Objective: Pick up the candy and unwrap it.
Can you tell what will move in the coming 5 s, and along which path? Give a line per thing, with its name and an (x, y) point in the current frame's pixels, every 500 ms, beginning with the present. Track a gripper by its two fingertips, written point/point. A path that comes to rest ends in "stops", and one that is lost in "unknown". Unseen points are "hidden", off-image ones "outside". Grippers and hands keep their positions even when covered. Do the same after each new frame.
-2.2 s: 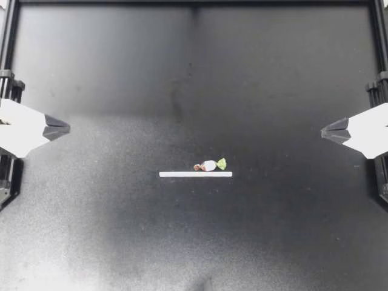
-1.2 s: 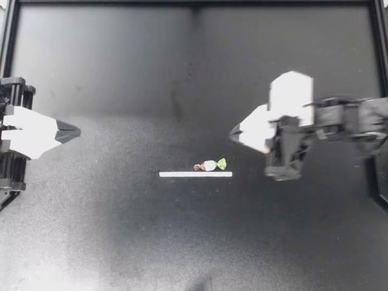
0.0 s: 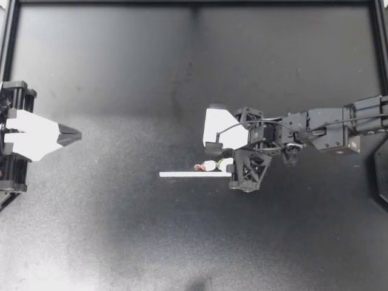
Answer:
wrapped candy: (210, 165) (210, 165) (212, 159) (208, 154) (198, 153) (192, 153) (188, 152) stops
robot's left gripper: (71, 135)/(71, 136) (72, 136)/(72, 136) (72, 136)/(72, 137) (94, 145)/(94, 146) (145, 135)/(144, 169) (164, 134)/(163, 167) (167, 137)/(166, 162) (167, 148)/(167, 149) (160, 149)/(160, 149) (167, 149)/(167, 149) (164, 148)/(164, 148)
robot's right gripper: (221, 169)/(224, 143) (221, 174)/(223, 148) (228, 165)/(228, 160) (223, 154)/(223, 153) (215, 154)/(215, 153) (208, 154)/(208, 153) (205, 153)/(205, 152) (204, 154)/(204, 153) (215, 155)/(215, 154) (205, 153)/(205, 152) (203, 157)/(203, 146)

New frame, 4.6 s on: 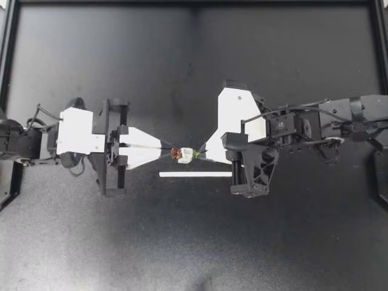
wrapped candy: (186, 155) (186, 154) (186, 154) (186, 155) (186, 157) (185, 156) (183, 150) (181, 147) (183, 146) (189, 145) (193, 148)
robot's left gripper: (167, 149)/(167, 149) (163, 147)/(163, 147) (162, 148)/(162, 148) (163, 149)/(163, 149) (163, 149)/(163, 149) (162, 151)/(162, 152) (164, 135)/(166, 168) (173, 132)/(177, 163) (170, 118)/(177, 146) (169, 116)/(174, 143) (169, 125)/(170, 131)
robot's right gripper: (205, 153)/(205, 152) (203, 166)/(203, 138) (200, 165)/(201, 131) (192, 165)/(195, 134) (192, 154)/(192, 147) (192, 150)/(192, 150) (189, 142)/(189, 142) (187, 139)/(187, 139) (190, 146)/(190, 146) (197, 136)/(197, 136) (199, 143)/(200, 131)

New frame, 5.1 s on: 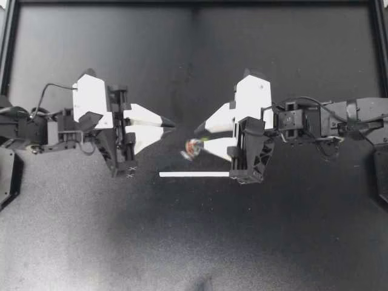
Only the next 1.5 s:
wrapped candy: (193, 149) (201, 152) (204, 156) (202, 153)
robot's right gripper: (199, 150)/(202, 124) (207, 153)/(209, 125) (216, 159)/(219, 132) (205, 153)/(208, 125)

